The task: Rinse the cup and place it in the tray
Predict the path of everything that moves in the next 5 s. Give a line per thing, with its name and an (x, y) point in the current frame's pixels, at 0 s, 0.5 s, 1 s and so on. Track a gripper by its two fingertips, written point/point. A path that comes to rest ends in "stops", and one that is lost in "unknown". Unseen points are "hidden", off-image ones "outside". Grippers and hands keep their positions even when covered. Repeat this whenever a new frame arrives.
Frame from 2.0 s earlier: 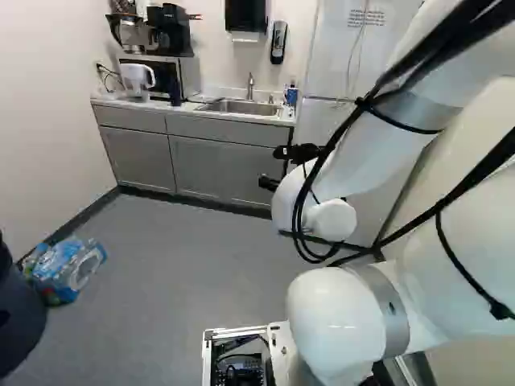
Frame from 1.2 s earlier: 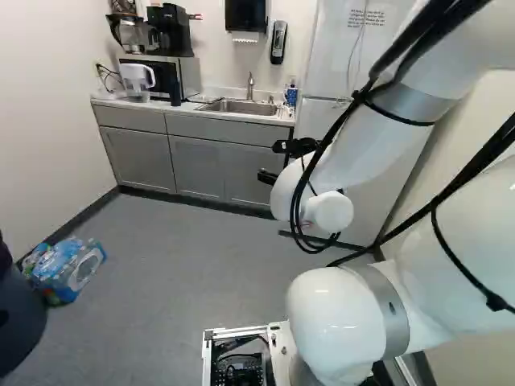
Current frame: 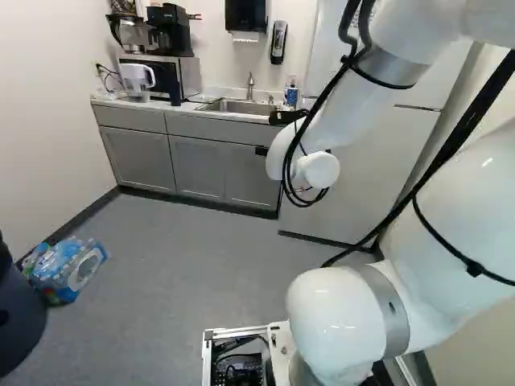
black robot gripper: (257, 150)/(301, 154) (257, 141)/(301, 146) (257, 132)/(300, 137) (257, 123)/(300, 128) (257, 114)/(300, 118) (257, 106)/(300, 110) (257, 99)/(300, 103) (257, 92)/(301, 96) (257, 85)/(301, 88) (257, 78)/(302, 81) (257, 78)/(301, 81)

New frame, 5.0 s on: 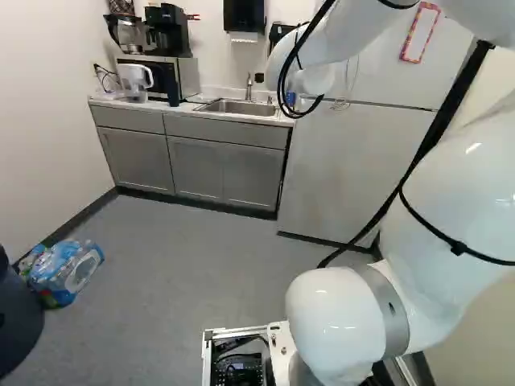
metal faucet handle: (249, 77) (247, 76) (248, 77) (249, 78) (250, 78) (251, 78) (253, 78) (262, 80) (276, 81) hidden hidden

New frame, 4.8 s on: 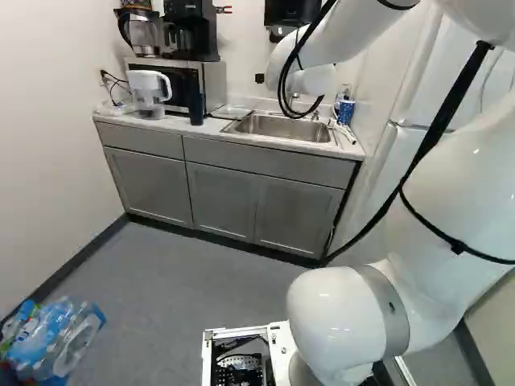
black robot gripper: (257, 78)/(302, 81) (257, 78)/(302, 81) (257, 78)/(302, 81) (257, 78)/(302, 81) (257, 78)/(302, 81) (257, 78)/(302, 81) (257, 78)/(302, 81) (261, 78)/(304, 81) (264, 78)/(306, 81) (268, 78)/(307, 81) (271, 82)/(309, 86)

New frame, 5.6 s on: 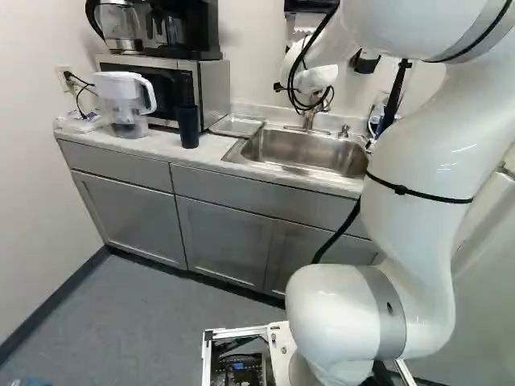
black robot gripper: (275, 88)/(311, 91) (279, 87)/(314, 90) (282, 87)/(317, 90) (284, 83)/(318, 86) (284, 80)/(318, 84) (280, 80)/(316, 84) (277, 80)/(313, 84) (273, 85)/(311, 88) (271, 95)/(309, 99) (269, 106)/(307, 109) (275, 115)/(315, 118)

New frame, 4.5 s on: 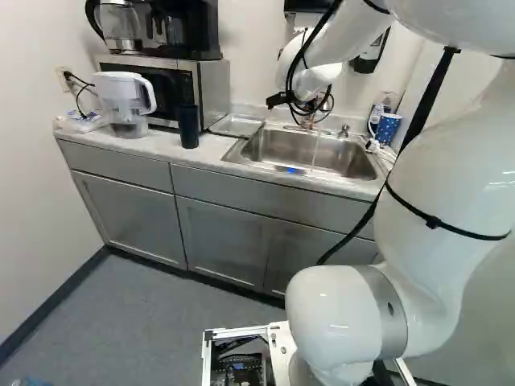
black robot gripper: (269, 106)/(307, 109) (275, 115)/(315, 118) (281, 124)/(322, 127) (288, 130)/(329, 134) (291, 131)/(332, 135) (288, 131)/(329, 135) (276, 132)/(318, 135) (264, 132)/(306, 135) (251, 133)/(293, 135) (238, 133)/(279, 135) (226, 134)/(266, 135)

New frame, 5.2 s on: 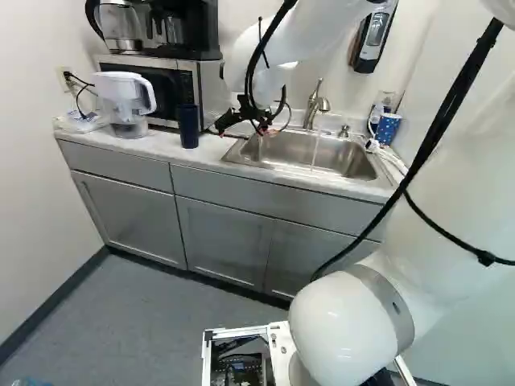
black robot gripper: (220, 134)/(261, 135) (207, 135)/(247, 134) (193, 136)/(233, 133) (181, 136)/(220, 131) (181, 136)/(220, 131) (180, 136)/(219, 132) (178, 137)/(216, 134) (176, 138)/(213, 136) (173, 133)/(210, 133) (170, 127)/(207, 128) (167, 121)/(204, 124)

